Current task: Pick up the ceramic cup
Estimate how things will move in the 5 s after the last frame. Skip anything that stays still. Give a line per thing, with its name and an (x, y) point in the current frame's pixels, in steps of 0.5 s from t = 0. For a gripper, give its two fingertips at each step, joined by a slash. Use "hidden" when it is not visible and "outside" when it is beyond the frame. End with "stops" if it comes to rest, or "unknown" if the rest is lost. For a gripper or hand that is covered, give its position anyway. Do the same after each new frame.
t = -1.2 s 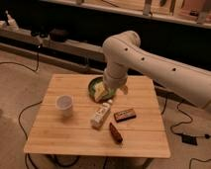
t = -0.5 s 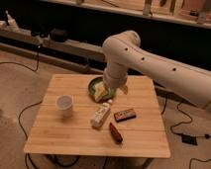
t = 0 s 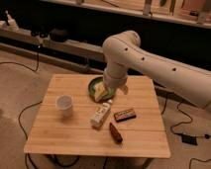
robot's right gripper: (125, 96)/(101, 102) (125, 96)/(101, 102) (125, 96)/(101, 102) (125, 96)/(101, 102) (125, 96)/(101, 102) (120, 90)/(98, 96) (108, 84)/(90, 90) (96, 85)/(78, 90) (85, 86)/(66, 92) (84, 93)/(65, 100) (85, 93)/(66, 101)

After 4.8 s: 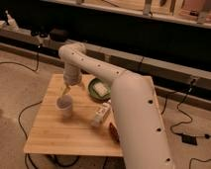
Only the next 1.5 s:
robot's right gripper: (84, 93)/(65, 100) (88, 96)/(69, 105) (88, 97)/(70, 107) (86, 98)/(68, 107)

